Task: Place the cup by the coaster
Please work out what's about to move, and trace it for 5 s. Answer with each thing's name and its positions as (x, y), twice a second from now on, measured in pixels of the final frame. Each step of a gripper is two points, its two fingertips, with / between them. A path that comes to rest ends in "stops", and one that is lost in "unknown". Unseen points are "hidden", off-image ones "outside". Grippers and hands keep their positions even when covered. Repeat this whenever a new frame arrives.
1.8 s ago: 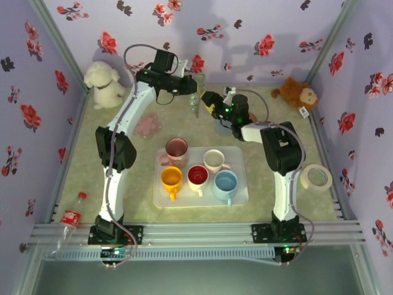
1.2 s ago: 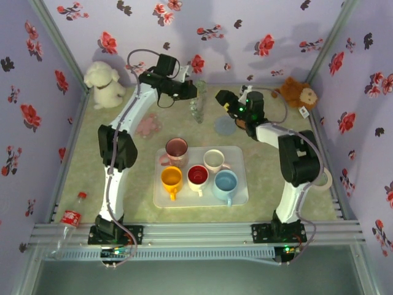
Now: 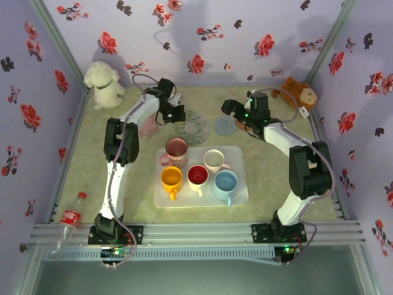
green floral round coaster: (193, 127) (190, 127) (187, 127) stops
robot's left gripper: (183, 121)/(184, 121) (177, 120)/(177, 120) (168, 124)/(183, 121) (159, 111)/(178, 109) (146, 109)/(166, 109) (139, 130)/(159, 135) (142, 149)/(157, 161) (154, 155)/(163, 164) (161, 151)/(168, 157) (161, 156)/(167, 162) (162, 158)/(167, 162)
robot's right gripper: (225, 106)/(240, 115) (224, 105)/(239, 113) (223, 103)/(238, 111) (219, 108)/(237, 113) (228, 117)/(247, 119) (238, 131)/(259, 134) (239, 138)/(260, 142) stops

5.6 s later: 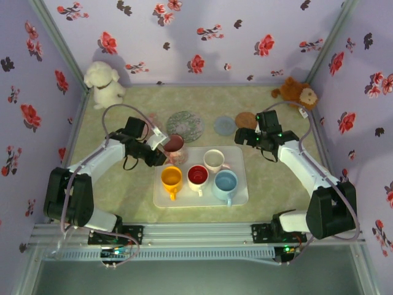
pink mug: (174, 149) (165, 138) (152, 122) (147, 116) (146, 116) (144, 116) stops
robot's left gripper: (164, 158)/(166, 160) (158, 148)/(161, 150) (144, 129)/(147, 130) (141, 124)/(144, 125) (141, 122)/(144, 123) (133, 121)/(143, 123) (128, 116)/(146, 120) (125, 112)/(147, 117) (131, 149)/(152, 149) (145, 176)/(162, 175) (157, 192)/(174, 194)
robot's right gripper: (240, 137)/(260, 142) (240, 138)/(260, 143) (239, 138)/(260, 143) (239, 137)/(259, 142) (237, 135)/(257, 140) (237, 135)/(257, 140) (237, 133)/(257, 138) (236, 136)/(256, 139) (233, 136)/(253, 138) stops

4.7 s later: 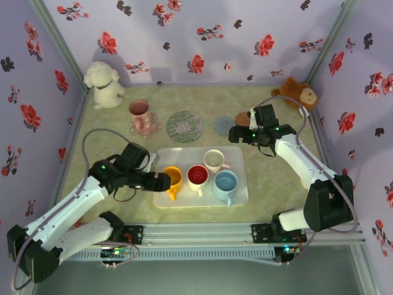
yellow mug: (172, 181) (172, 181) (172, 179) (171, 177) (169, 170) (176, 144) (185, 122) (186, 117) stops
robot's left gripper: (152, 184)/(169, 184) (161, 191)/(176, 192) (168, 191)/(180, 192) (172, 190)/(175, 190) (166, 185)/(169, 186) (166, 147)/(170, 147) (180, 128)/(183, 129) (181, 126)/(184, 128) (181, 126)/(184, 128) (177, 123)/(188, 129) (171, 116)/(189, 123)

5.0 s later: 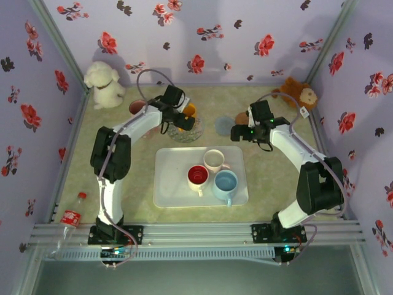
light blue mug: (225, 186) (225, 186) (225, 186) (225, 186) (225, 186) (225, 186) (225, 186) (228, 185) (231, 184) (233, 183) (236, 181)
robot's left gripper: (171, 116)/(189, 123) (165, 95)/(186, 101) (156, 114)/(177, 120) (154, 112)/(176, 118) (154, 113)/(175, 119) (151, 113)/(172, 119) stops
robot's right gripper: (235, 136)/(256, 137) (234, 138)/(254, 136) (233, 159)/(254, 155) (236, 177)/(256, 177) (229, 196)/(249, 196) (223, 199)/(241, 198) (227, 200)/(241, 200) (230, 196)/(241, 195) (232, 197)/(239, 196) (235, 196)/(239, 195) (238, 192)/(242, 192)

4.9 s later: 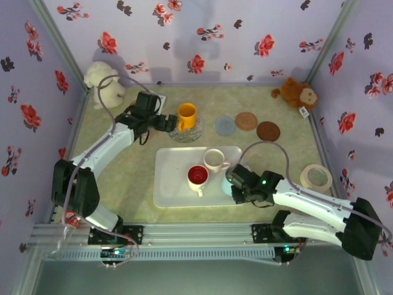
light blue mug: (235, 182) (243, 175) (246, 152) (239, 141) (232, 129) (225, 118) (225, 119) (225, 120) (225, 120) (225, 116) (225, 117)
robot's left gripper: (151, 115)/(172, 120) (151, 115)/(172, 120) (149, 112)/(171, 117) (143, 110)/(165, 115) (139, 114)/(161, 119) stops
robot's right gripper: (237, 194)/(241, 193) (245, 186)/(249, 186) (248, 164)/(252, 164) (241, 144)/(245, 143) (229, 130)/(233, 129) (227, 126)/(230, 125) (226, 127)/(229, 126) (225, 129)/(229, 128) (225, 128)/(228, 128) stops

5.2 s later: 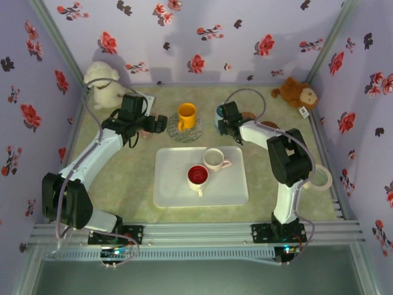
robot's right gripper: (226, 126)/(229, 125) (223, 127)/(226, 127) (217, 130)/(225, 129) (214, 130)/(228, 127) (218, 121)/(239, 118) (229, 143)/(249, 140) (218, 162)/(234, 158) (212, 165)/(227, 160) (209, 172)/(224, 165) (214, 182)/(229, 174) (216, 175)/(225, 170)

